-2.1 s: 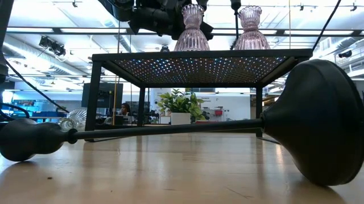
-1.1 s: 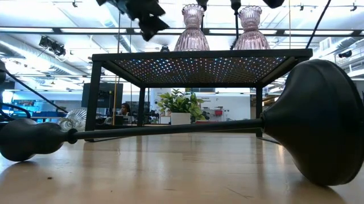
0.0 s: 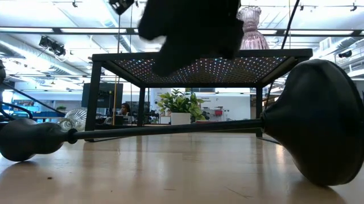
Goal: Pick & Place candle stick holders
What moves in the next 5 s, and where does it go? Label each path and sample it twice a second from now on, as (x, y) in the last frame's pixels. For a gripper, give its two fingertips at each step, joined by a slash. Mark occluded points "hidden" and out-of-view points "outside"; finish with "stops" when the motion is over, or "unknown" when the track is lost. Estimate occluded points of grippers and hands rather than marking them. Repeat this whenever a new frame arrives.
black metal candlestick holder: (191, 126) (191, 126) (191, 126) (191, 126) (192, 78) (192, 6) hidden hidden hidden hidden hidden
robot's right gripper: (142, 46)/(156, 74) (159, 133)/(169, 139) (152, 156)/(163, 157) (156, 170)/(158, 169) (163, 130)/(163, 130) outside outside outside outside outside outside

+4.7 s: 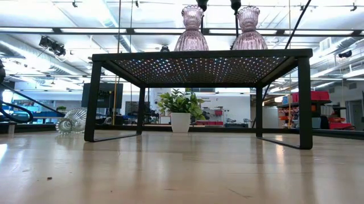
black metal candlestick holder: hidden hidden hidden hidden (173, 0) (170, 6) (160, 17) (164, 36) (164, 37) (163, 38) (160, 36)
robot's left gripper: outside outside outside outside outside outside (166, 5)/(166, 5) (172, 26)/(172, 25) (172, 30)/(172, 30) (170, 32)/(170, 31) (169, 33)/(169, 31)

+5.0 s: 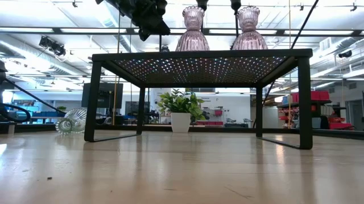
clear ribbed glass candle holder: (75, 122) (75, 122) (75, 122) (75, 122) (75, 122) (75, 122) (75, 122) (80, 122) (85, 122) (80, 122) (77, 122)
robot's left gripper: (169, 33)/(169, 31) (168, 34)/(167, 28) (162, 39)/(162, 32) (113, 57)/(112, 53) (92, 62)/(84, 61) (64, 93)/(47, 92) (80, 105)/(64, 105) (81, 118)/(65, 119) (89, 119)/(73, 121) (86, 132)/(70, 133) (83, 132)/(71, 133)

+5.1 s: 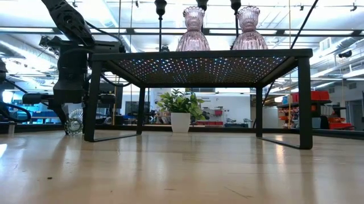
clear ribbed glass candle holder: (77, 122) (75, 119) (67, 104) (63, 69) (77, 20) (99, 1) (121, 1) (135, 3) (137, 29) (142, 31) (142, 32)
robot's left gripper: (83, 132)/(71, 133) (93, 125)/(80, 127) (85, 107)/(73, 106) (86, 70)/(76, 65) outside outside outside outside (157, 11)/(153, 3) (162, 18)/(159, 10) (162, 22)/(159, 14)

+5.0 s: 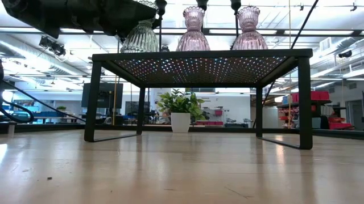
clear ribbed glass candle holder: (142, 32) (144, 35) (145, 36) (143, 35) (140, 35) (140, 35) (143, 38) stops
robot's left gripper: (162, 22)/(159, 14) (162, 25)/(158, 17) (162, 27)/(159, 18) (158, 6)/outside (158, 19)/(153, 9) (158, 19)/(154, 8) (161, 18)/(156, 2) (146, 7)/outside (107, 18)/(104, 6) (102, 52)/(101, 44) (103, 57)/(101, 50)
robot's right gripper: outside outside outside outside outside outside outside outside (276, 29)/(282, 33) (264, 22)/(265, 30) (262, 63)/(264, 68)

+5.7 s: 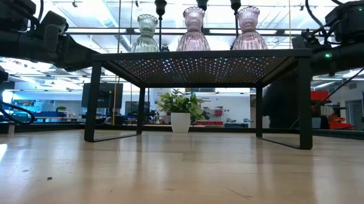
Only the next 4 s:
robot's left gripper: (103, 61)/(103, 57) (101, 48)/(101, 41) stops
robot's right gripper: (260, 71)/(263, 77) (282, 31)/(281, 41) (289, 21)/(288, 31) stops

